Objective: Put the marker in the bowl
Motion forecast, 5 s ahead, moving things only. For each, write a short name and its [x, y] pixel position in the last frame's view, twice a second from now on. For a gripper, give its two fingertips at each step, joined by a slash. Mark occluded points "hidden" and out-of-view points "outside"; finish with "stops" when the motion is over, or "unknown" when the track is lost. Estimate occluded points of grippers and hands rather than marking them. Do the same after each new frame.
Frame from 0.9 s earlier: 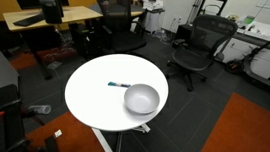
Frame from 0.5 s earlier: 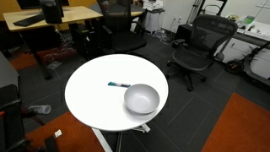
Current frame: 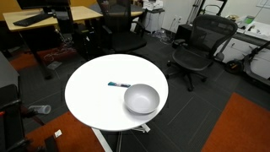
teal marker: [119, 85] [119, 85] [119, 85] [119, 85] [119, 85] [119, 85] [119, 85] [119, 85] [119, 85] [120, 83] [124, 80]
gripper: [70, 33]/[70, 23] [88, 50]/[91, 37] [99, 61]/[103, 47] [105, 67]/[109, 54] [105, 73]/[110, 60] [109, 78]/[114, 66] [115, 82]/[119, 71] [119, 87]/[122, 76] [121, 88]/[124, 78] [123, 85]/[124, 82] [127, 82]/[127, 80]

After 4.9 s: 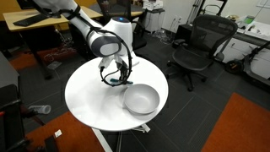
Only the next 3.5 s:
teal marker: [121, 81] [132, 78] [141, 78] [141, 92] [139, 104] stops
gripper: [125, 84]/[125, 82] [135, 77]/[136, 75] [145, 81]/[146, 78] [148, 89]/[149, 86] [147, 95]/[149, 84] [142, 91]/[146, 76] [130, 86]/[133, 71] [119, 85]/[122, 69]

